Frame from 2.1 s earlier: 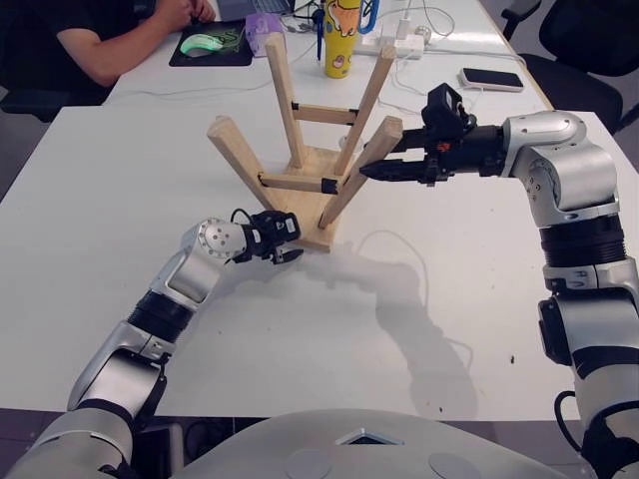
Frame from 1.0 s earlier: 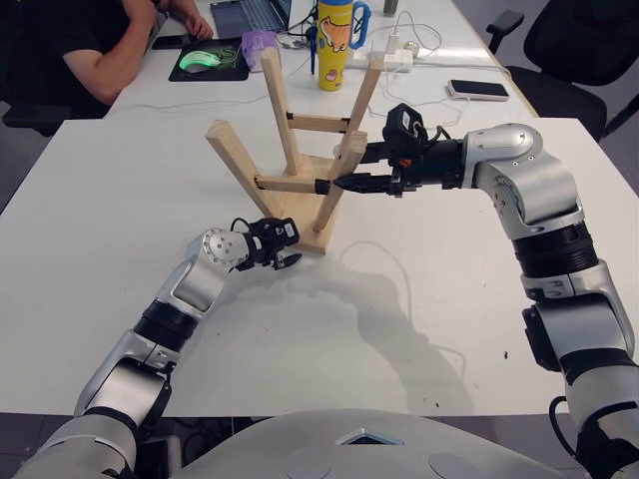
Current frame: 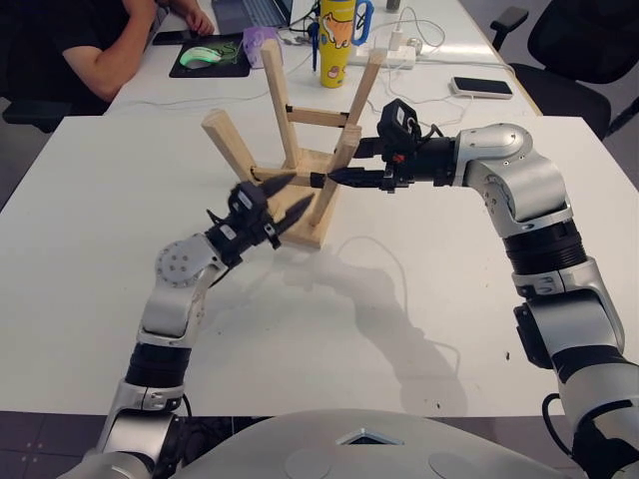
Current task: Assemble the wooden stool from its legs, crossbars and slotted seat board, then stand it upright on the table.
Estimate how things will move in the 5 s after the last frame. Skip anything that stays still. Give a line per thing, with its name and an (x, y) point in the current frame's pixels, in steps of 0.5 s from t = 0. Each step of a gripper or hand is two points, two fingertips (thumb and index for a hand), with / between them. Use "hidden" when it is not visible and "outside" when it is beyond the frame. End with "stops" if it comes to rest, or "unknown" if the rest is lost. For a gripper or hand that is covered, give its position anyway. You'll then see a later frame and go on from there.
wooden stool: (294, 163) (293, 163) (293, 163) (293, 162) (298, 159) (302, 154) (314, 151) (321, 153) stops
left gripper: (297, 174)/(313, 195) (313, 130)/(313, 142) (308, 49)/(310, 56) (289, 30)/(292, 35) (115, 54)/(119, 55) (216, 119)/(220, 121) (239, 140)/(243, 143) (245, 141)/(249, 143) (223, 125)/(226, 126) (207, 105)/(210, 105) (187, 90)/(190, 91)
right gripper: (326, 176)/(335, 151) (326, 176)/(334, 151) (324, 176)/(333, 151) (323, 175)/(332, 150) (327, 173)/(336, 149) (336, 176)/(346, 150) (357, 201)/(374, 172) (386, 202)/(409, 176) (432, 140)/(452, 131) (466, 94)/(478, 95) (472, 95)/(478, 95)
hand on the left: (144, 0)/(152, 0) (144, 0)/(152, 0) (145, 0)/(153, 0) (146, 0)/(154, 0) (160, 0)/(170, 0) (185, 1)/(192, 6) stops
hand on the right: (192, 29)/(203, 35) (191, 29)/(202, 35) (191, 29)/(202, 35) (192, 29)/(203, 35) (199, 25)/(210, 31) (196, 16)/(205, 22) stops

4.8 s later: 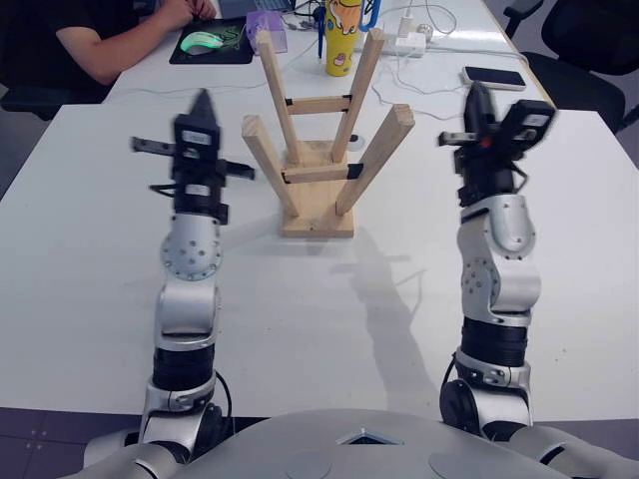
wooden stool: (321, 153) (323, 152) (323, 152) (317, 154) (310, 158) (297, 162) (294, 163) stops
left gripper: (203, 88)/(206, 89) (163, 94)/(167, 94) (224, 129)/(228, 130) (260, 194)/(263, 196) (292, 239)/(293, 242) (301, 215)/(303, 218) (298, 214)/(300, 217) (295, 212)/(297, 215) stops
right gripper: (474, 82)/(480, 82) (469, 115)/(474, 116) (400, 152)/(404, 150) (372, 176)/(374, 172) (345, 199)/(346, 195) (329, 216)/(330, 212) (347, 177)/(348, 174) (416, 41)/(420, 37) outside (342, 0)/(348, 0) (287, 81)/(290, 76)

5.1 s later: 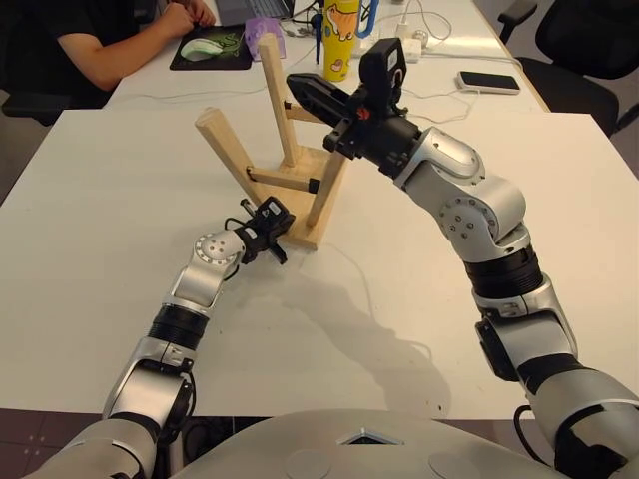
wooden stool: (293, 165) (285, 161) (298, 169) (311, 177) (324, 186) (318, 186) (331, 189) (338, 202) (335, 183) (327, 172) (321, 178)
left gripper: (293, 214)/(295, 217) (285, 212)/(287, 215) (276, 217)/(278, 220) (267, 222)/(269, 225) (259, 227)/(261, 230) (233, 233)/(236, 235) (263, 237)/(266, 240) (262, 247)/(265, 250) (254, 227)/(257, 230) (249, 207)/(252, 210) (226, 181)/(230, 182)
right gripper: (287, 81)/(290, 76) (353, 137)/(355, 133) (334, 167)/(336, 163) (315, 197)/(316, 193) (296, 228)/(297, 224) (418, 249)/(421, 246) (394, 230)/(397, 227) (403, 250)/(406, 247) (405, 242)/(409, 237) (405, 227)/(410, 221) (407, 202)/(411, 199)

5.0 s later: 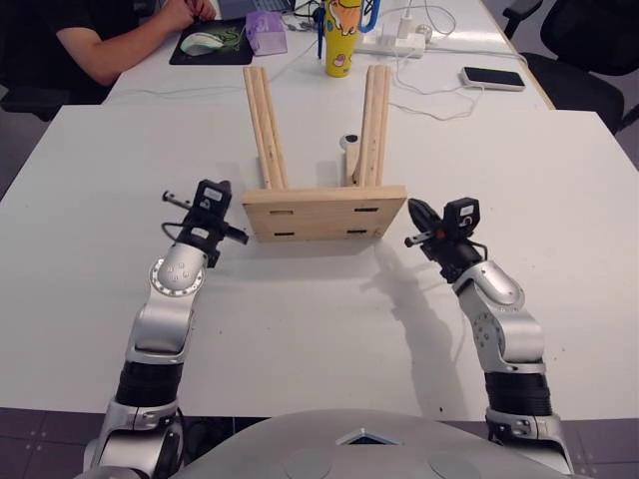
wooden stool: (321, 178) (321, 178) (325, 173) (326, 140) (310, 135) (294, 131) (300, 121) (307, 111) (312, 103) (314, 99) (316, 95)
left gripper: (226, 181)/(230, 182) (247, 216)/(250, 218) (253, 220)/(256, 222) (232, 161)/(236, 163) (205, 118)/(209, 119) (178, 76)/(182, 76) (207, 122)/(209, 123) (236, 169)/(237, 171) (256, 193)/(256, 196) (261, 186)/(261, 189) (266, 178)/(266, 181)
right gripper: (407, 202)/(411, 199) (383, 228)/(388, 224) (394, 222)/(400, 217) (411, 181)/(416, 177) (421, 154)/(427, 151) (432, 127)/(437, 125) (391, 149)/(395, 146) (350, 170)/(353, 168) (324, 189)/(325, 186) (319, 204)/(320, 201) (314, 219)/(315, 216)

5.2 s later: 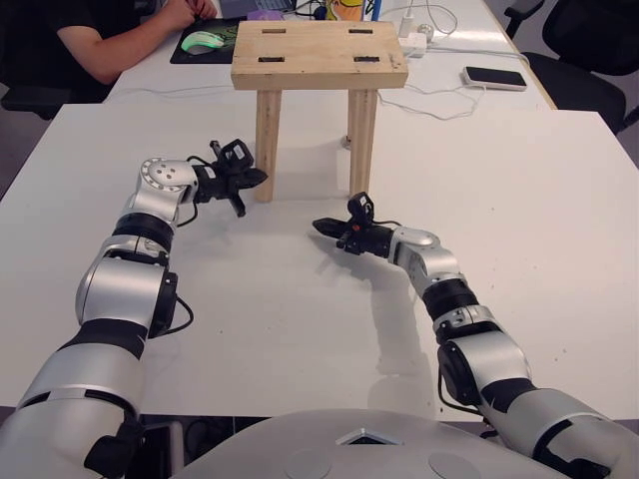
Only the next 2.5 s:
left gripper: (268, 175)/(268, 178) (259, 175)/(259, 178) (259, 178)/(259, 180) (192, 139)/(195, 139) (178, 126)/(181, 126) (213, 123)/(216, 123)
right gripper: (313, 225)/(313, 222) (313, 221)/(314, 218) (342, 198)/(343, 195) (427, 154)/(431, 153) (425, 152)/(429, 151) (416, 155)/(420, 154)
hand on the left: (188, 4)/(195, 10) (188, 4)/(195, 10) (188, 4)/(195, 10) (193, 7)/(200, 13) (207, 32)/(219, 41) (207, 32)/(219, 41)

